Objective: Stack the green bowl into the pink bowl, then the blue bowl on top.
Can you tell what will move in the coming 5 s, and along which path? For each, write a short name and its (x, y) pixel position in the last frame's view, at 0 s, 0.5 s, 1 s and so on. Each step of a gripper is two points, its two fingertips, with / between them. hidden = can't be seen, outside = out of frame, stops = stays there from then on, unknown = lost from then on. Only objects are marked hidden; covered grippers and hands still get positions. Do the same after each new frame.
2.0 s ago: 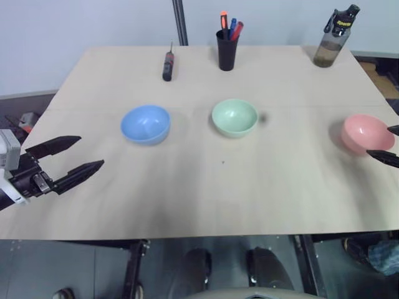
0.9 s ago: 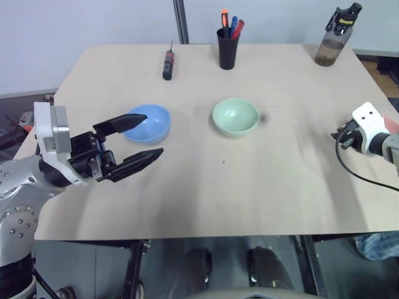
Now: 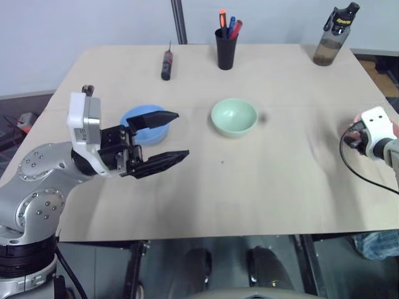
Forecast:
pink bowl: (372, 133) (319, 123) (271, 148) stops
green bowl: (235, 118) (235, 118) (235, 118) (235, 118) (235, 118) (233, 111) (229, 111) (232, 109) (230, 106) (249, 105) (276, 118)
left gripper: (179, 115)/(190, 151) (170, 118)/(183, 150) (161, 116)/(178, 146) (190, 108)/(201, 137) (223, 117)/(224, 141) (236, 123)/(234, 131) (239, 109)/(238, 126) (236, 108)/(234, 127) (235, 118)/(234, 128) (247, 122)/(247, 131) (265, 127)/(265, 140)
right gripper: (352, 133)/(344, 140) (307, 134)/(297, 138) (259, 161)/(254, 174) (271, 127)/(255, 153) (286, 125)/(266, 149) (304, 126)/(282, 150) (315, 128)/(291, 152) (311, 130)/(287, 153) (308, 130)/(285, 153) (322, 136)/(298, 159) (348, 143)/(324, 168)

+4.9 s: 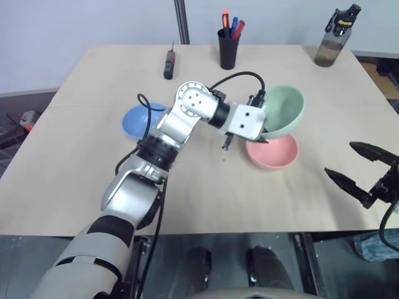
green bowl: (278, 112) (269, 141) (274, 145) stops
blue bowl: (147, 121) (147, 121) (147, 121) (147, 121) (147, 121) (147, 121) (148, 121) (148, 121) (148, 121) (149, 108) (269, 98)
left gripper: (268, 131)/(269, 142) (252, 108)/(249, 133) (152, 118)/(162, 135) (148, 119)/(158, 136) (145, 119)/(155, 137) (144, 121)/(154, 140) (147, 122)/(155, 140) (148, 123)/(155, 140) (151, 128)/(155, 139) (154, 125)/(157, 133) (257, 125)/(257, 131)
right gripper: (349, 144)/(324, 168) (343, 141)/(321, 168) (333, 134)/(316, 163) (314, 131)/(300, 163) (295, 129)/(284, 163) (284, 127)/(275, 162) (284, 121)/(273, 157) (284, 119)/(273, 156) (284, 119)/(273, 156) (284, 120)/(273, 156) (329, 140)/(308, 169)

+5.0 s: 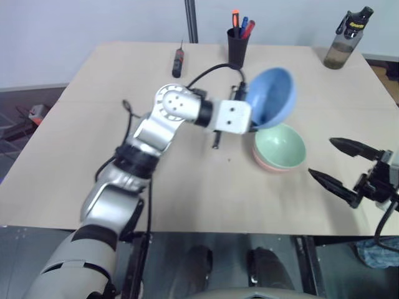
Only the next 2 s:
pink bowl: (273, 149) (280, 150) (287, 150) (277, 148) (274, 148)
green bowl: (274, 145) (285, 147) (297, 149) (280, 143) (276, 142)
blue bowl: (269, 98) (293, 127) (316, 156) (289, 142) (282, 139)
left gripper: (257, 125)/(257, 131) (243, 123)/(244, 138) (228, 120)/(231, 146) (224, 120)/(232, 145) (204, 127)/(219, 153)
right gripper: (329, 140)/(308, 169) (326, 136)/(305, 165) (323, 133)/(302, 161) (318, 127)/(299, 155) (307, 130)/(291, 158)

